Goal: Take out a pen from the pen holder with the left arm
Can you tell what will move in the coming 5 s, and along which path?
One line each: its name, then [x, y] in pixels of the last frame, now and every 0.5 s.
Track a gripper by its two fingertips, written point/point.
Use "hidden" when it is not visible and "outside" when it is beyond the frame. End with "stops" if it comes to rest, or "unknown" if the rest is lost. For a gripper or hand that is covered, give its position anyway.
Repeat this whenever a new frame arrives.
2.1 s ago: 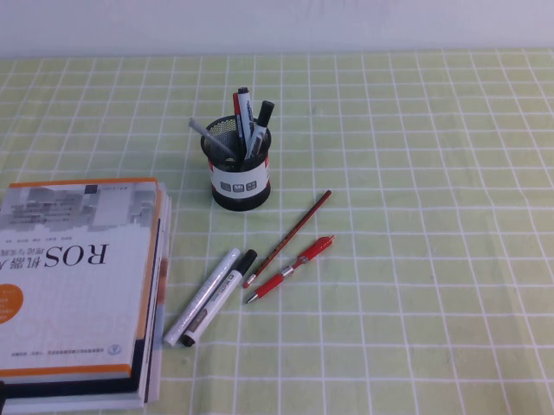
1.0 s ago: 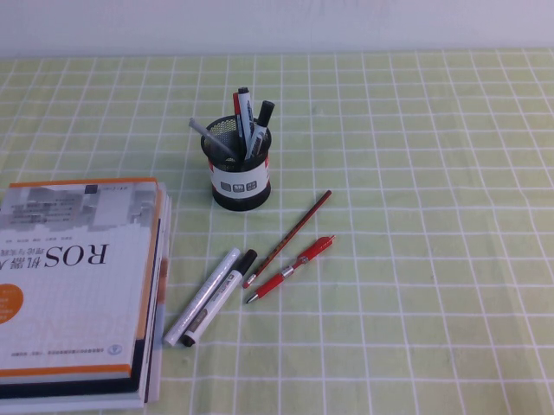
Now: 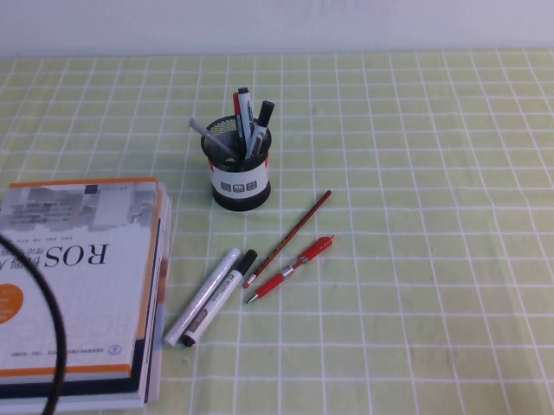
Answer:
silver-grey pen: [222, 146] [222, 146] [222, 146] [222, 146] [222, 146] [222, 146] [222, 146] [227, 142] [237, 134] [213, 112] [162, 103]
white marker with black end: [247, 131] [247, 131] [247, 131] [247, 131] [247, 131] [247, 131] [247, 131] [251, 135] [259, 142] [255, 141] [230, 151]
black robot gripper: outside [50, 124]/[87, 162] [164, 105]/[187, 156] [191, 95]/[203, 139] [212, 92]/[216, 128] [211, 105]/[216, 135] [211, 105]/[216, 130] [213, 100]/[222, 120] [216, 86]/[231, 106] [202, 43]/[222, 76] [167, 22]/[196, 67]

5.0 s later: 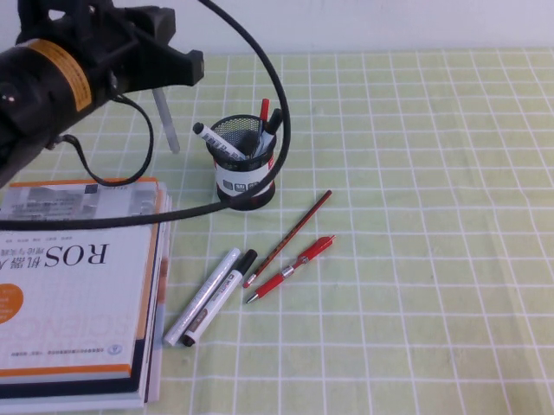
silver-grey pen: [162, 103] [202, 160] [242, 218] [268, 259] [273, 270] [280, 272] [285, 271] [292, 278] stops
black robot gripper: [167, 22]/[196, 67] [223, 95]/[257, 122] [278, 169]/[318, 178] [314, 222]/[355, 222] [320, 238]/[358, 241] [326, 242]/[364, 248] [330, 235]/[364, 241] [331, 211]/[359, 217] [300, 170]/[323, 200] [240, 179]/[247, 251] [172, 245]/[159, 359]

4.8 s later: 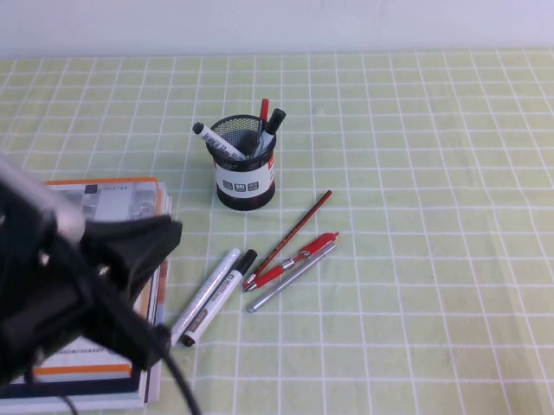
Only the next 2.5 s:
black robot gripper: [177, 229]/[164, 342] [164, 268]/[151, 385] outside outside outside outside

